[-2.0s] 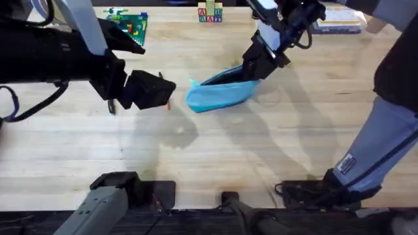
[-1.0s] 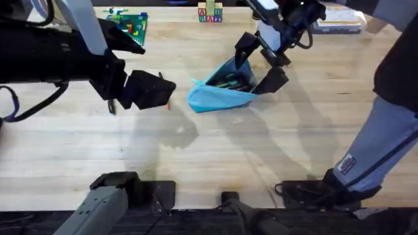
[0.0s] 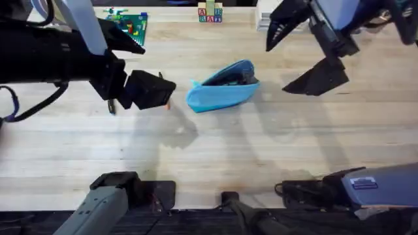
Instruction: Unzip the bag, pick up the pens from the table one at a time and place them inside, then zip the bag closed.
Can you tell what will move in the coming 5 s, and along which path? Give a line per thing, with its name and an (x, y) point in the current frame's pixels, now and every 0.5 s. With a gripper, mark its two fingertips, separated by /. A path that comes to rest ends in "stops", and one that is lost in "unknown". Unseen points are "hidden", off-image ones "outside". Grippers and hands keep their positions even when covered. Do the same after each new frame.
robot's left gripper: (145, 51)/(175, 79) (145, 51)/(175, 79) (142, 52)/(172, 79) (126, 60)/(162, 75) (92, 90)/(135, 86) (60, 102)/(104, 86) (68, 99)/(104, 84) (85, 97)/(116, 88) (99, 98)/(127, 90) (108, 95)/(123, 91) (113, 94)/(113, 94)
robot's right gripper: (283, 89)/(267, 52) (294, 81)/(292, 41) (296, 97)/(308, 55) (301, 118)/(327, 81) (302, 117)/(331, 82) stops

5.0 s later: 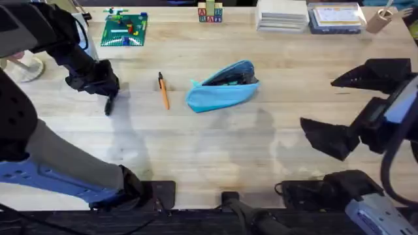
black pen: (112, 97) (116, 88) (99, 44) (150, 37) (194, 34) (222, 39) (231, 57) (233, 67) (232, 74) hidden hidden
robot's left gripper: (113, 94)/(113, 94) (117, 87)/(117, 87) (100, 42)/(100, 42) (151, 35)/(151, 35) (194, 29)/(194, 29) (224, 35)/(224, 35) (234, 55)/(234, 55) (235, 66)/(235, 66) (233, 73)/(233, 73) (230, 77)/(230, 77) (219, 70)/(242, 85)

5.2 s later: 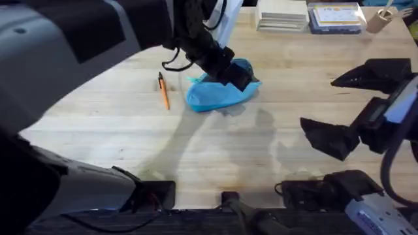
robot's left gripper: (218, 68)/(242, 83) (194, 17)/(230, 38) (142, 37)/(187, 50) (120, 73)/(162, 63) (134, 90)/(169, 78) (143, 91)/(173, 80) (146, 93)/(174, 82) (150, 100)/(177, 91) (152, 99)/(178, 90) (153, 98)/(177, 90) (164, 94)/(164, 94)

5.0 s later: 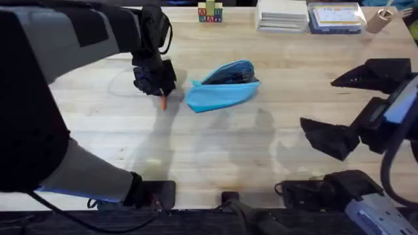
orange pen: (163, 91) (163, 90) (152, 63) (176, 43) (214, 31) (233, 37) (234, 52) (233, 63) (231, 71) (229, 79) (229, 82)
robot's left gripper: (164, 94)/(164, 94) (162, 92)/(162, 92) (150, 65)/(151, 65) (173, 48)/(173, 48) (209, 35)/(209, 35) (225, 41)/(225, 41) (229, 60)/(229, 60) (227, 66)/(227, 66) (225, 75)/(225, 75) (222, 76)/(226, 79) (215, 69)/(238, 83)

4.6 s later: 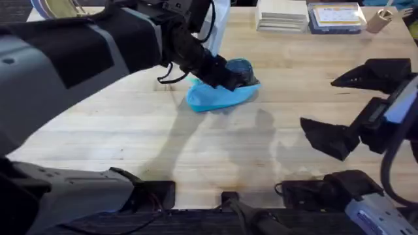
robot's left gripper: (217, 73)/(233, 83) (215, 67)/(239, 81) (213, 31)/(243, 50) (184, 31)/(220, 54) (158, 51)/(194, 71) (144, 62)/(180, 76) (145, 69)/(177, 82) (135, 66)/(163, 77) (135, 57)/(160, 71) stops
robot's right gripper: (302, 116)/(331, 82) (302, 116)/(331, 82) (302, 116)/(331, 82) (302, 116)/(331, 82) (298, 118)/(326, 84) (296, 119)/(325, 93) (298, 97)/(331, 84) (280, 80)/(313, 63) (253, 88)/(282, 65) (250, 88)/(278, 66) (246, 82)/(275, 61)

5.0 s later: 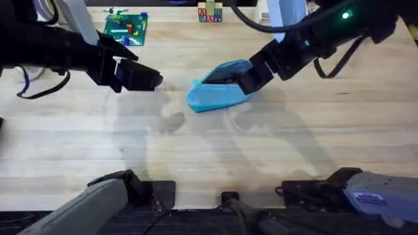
robot's left gripper: (138, 57)/(162, 74) (141, 65)/(158, 87) (140, 78)/(156, 99) stops
robot's right gripper: (246, 82)/(275, 61) (231, 67)/(262, 43) (200, 66)/(228, 42) (185, 66)/(216, 47) (183, 70)/(212, 52) (184, 75)/(212, 58) (184, 83)/(210, 65) (184, 82)/(210, 66) (184, 82)/(209, 66) (186, 85)/(210, 70) (185, 87)/(207, 72)

